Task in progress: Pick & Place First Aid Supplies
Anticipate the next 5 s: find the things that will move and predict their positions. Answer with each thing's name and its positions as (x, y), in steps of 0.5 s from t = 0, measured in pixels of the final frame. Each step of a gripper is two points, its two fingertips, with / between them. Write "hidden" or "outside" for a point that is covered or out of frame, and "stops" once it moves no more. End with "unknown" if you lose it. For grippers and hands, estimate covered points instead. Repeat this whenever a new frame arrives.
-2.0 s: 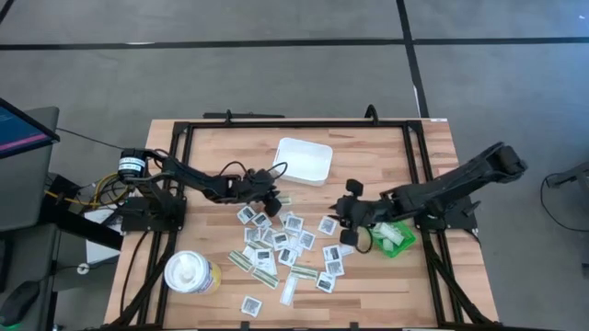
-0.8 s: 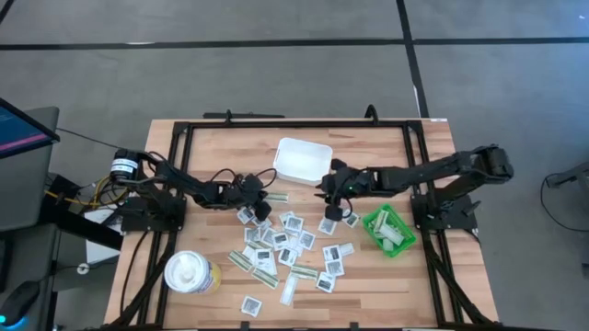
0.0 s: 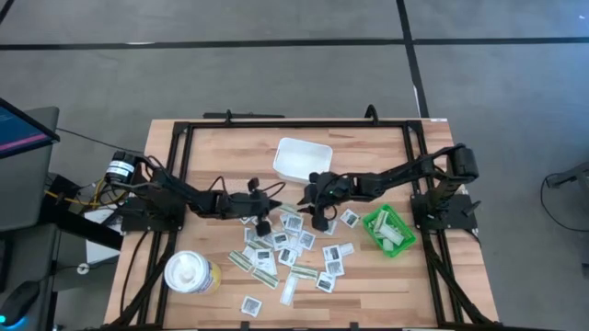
green-striped bandage packet: (289, 209) (294, 211) (294, 211) (295, 211) (325, 213) (355, 214) hidden hidden (387, 231) stops
robot's left gripper: (282, 204)/(282, 204) (285, 206)/(285, 206) (286, 213)/(286, 213) (288, 211)/(288, 211) (288, 211)/(288, 212) (286, 205)/(287, 209) (286, 194)/(287, 197) (284, 186)/(285, 189) (268, 181)/(269, 184) (244, 175)/(247, 177) (248, 178)/(253, 182)
robot's right gripper: (297, 213)/(297, 207) (297, 217)/(296, 211) (298, 218)/(297, 212) (297, 216)/(296, 212) (301, 217)/(301, 216) (343, 208)/(343, 208) (387, 228)/(388, 226) (366, 217)/(366, 213) (345, 197)/(346, 193) (338, 192)/(339, 189) (334, 191)/(335, 188)

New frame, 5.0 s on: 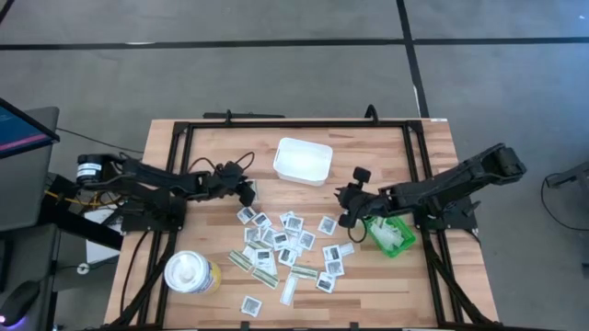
green-striped bandage packet: (252, 190) (252, 190) (263, 199) (276, 210) (285, 216) (291, 216) (296, 214) (328, 216) (372, 221) (389, 223) (385, 221)
robot's left gripper: (248, 178)/(253, 182) (247, 177)/(251, 181) (262, 186)/(262, 186) (285, 203)/(285, 203) (290, 203)/(290, 203) (297, 208)/(297, 208) (300, 205)/(300, 206) (299, 200)/(300, 203) stops
robot's right gripper: (334, 191)/(335, 188) (332, 190)/(333, 187) (326, 203)/(328, 196) (301, 207)/(304, 196) (293, 214)/(294, 203) (295, 211)/(297, 203) (301, 211)/(301, 210) (316, 212)/(316, 212) (379, 224)/(379, 224) (391, 229)/(391, 229) (387, 224)/(389, 221)

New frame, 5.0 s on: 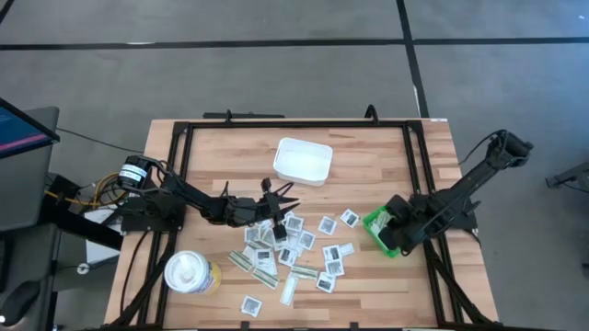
robot's left gripper: (299, 200)/(300, 204) (298, 205)/(299, 208) (295, 207)/(295, 210) (294, 219)/(295, 224) (288, 218)/(290, 223) (288, 220)/(290, 224) (288, 219)/(290, 224) (288, 218)/(290, 222) (289, 217)/(291, 221) (292, 219)/(292, 219) (294, 212)/(294, 212)
robot's right gripper: (387, 224)/(389, 221) (372, 221)/(374, 217) (340, 207)/(340, 202) (324, 211)/(324, 206) (318, 214)/(318, 208) (308, 221)/(308, 216) (305, 223)/(305, 218) stops

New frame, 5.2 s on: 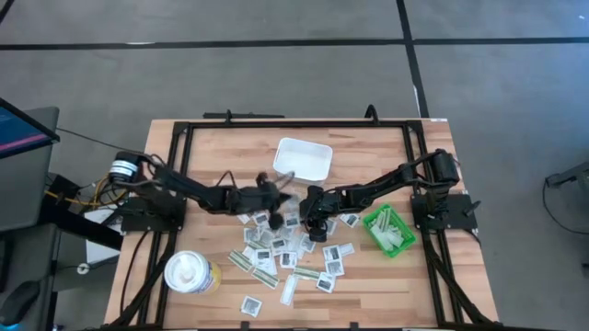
square white wipe packet: (292, 202) (286, 175) (287, 170) stops
square white wipe packet: (292, 220) (292, 220) (292, 220) (290, 219) (289, 216) (288, 213) (288, 212) (289, 213) (289, 217) (291, 217) (289, 179)
robot's left gripper: (292, 195)/(292, 196) (284, 160)/(285, 162) (298, 185)/(299, 190) (294, 220)/(295, 225) (284, 217)/(285, 221) (288, 210)/(289, 214) (283, 205)/(285, 209) (283, 206)/(286, 212) (285, 213)/(285, 213) (288, 211)/(288, 211) (286, 178)/(286, 178)

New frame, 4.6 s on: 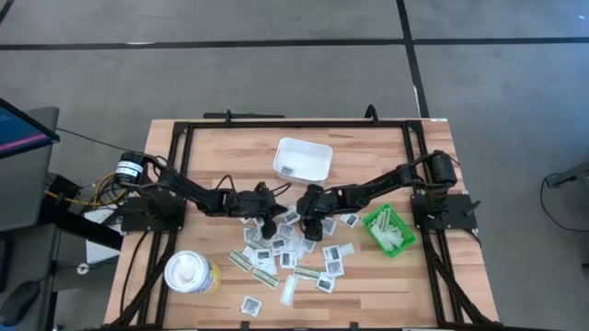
square white wipe packet: (292, 216) (288, 169) stops
robot's left gripper: (288, 210)/(288, 210) (284, 166)/(284, 166) (282, 159)/(284, 162) (286, 213)/(286, 218) (264, 213)/(265, 217) (263, 211)/(265, 217) (265, 212)/(266, 217) (268, 212)/(268, 213) (272, 213)/(272, 213) (273, 211)/(274, 212) (276, 209)/(278, 216)
robot's right gripper: (299, 223)/(299, 215) (299, 223)/(300, 215) (299, 223)/(300, 215) (299, 223)/(299, 215) (293, 216)/(294, 208) (294, 215)/(295, 207) (294, 215)/(294, 207) (290, 214)/(291, 207) (288, 224)/(289, 217) stops

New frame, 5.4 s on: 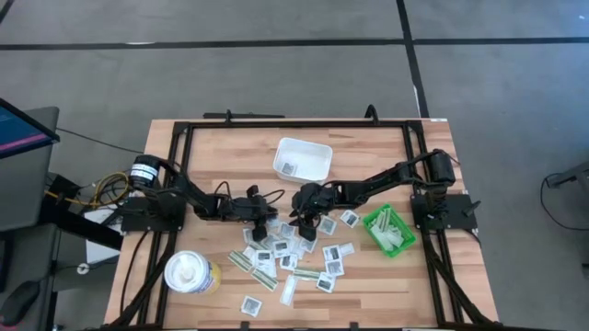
square white wipe packet: (272, 222) (282, 222) (284, 221) (291, 222) (296, 226) stops
square white wipe packet: (287, 230) (292, 228) (295, 228) (298, 228) (305, 217) (318, 168) stops
robot's left gripper: (276, 212)/(276, 215) (286, 216)/(286, 216) (288, 215)/(288, 215) (291, 215)/(291, 215) (291, 214)/(291, 214) (291, 214)/(291, 214) (291, 214)/(291, 215) (276, 214)/(277, 216) (246, 203)/(250, 208) (237, 208)/(241, 213) (243, 210)/(246, 215)
robot's right gripper: (289, 225)/(289, 218) (288, 225)/(289, 218) (288, 222)/(289, 215) (290, 223)/(290, 223) (296, 207)/(296, 207) (310, 158)/(311, 157) (306, 172)/(308, 163) (325, 196)/(326, 187) (337, 199)/(338, 192) (333, 196)/(334, 189) (331, 195)/(332, 188)

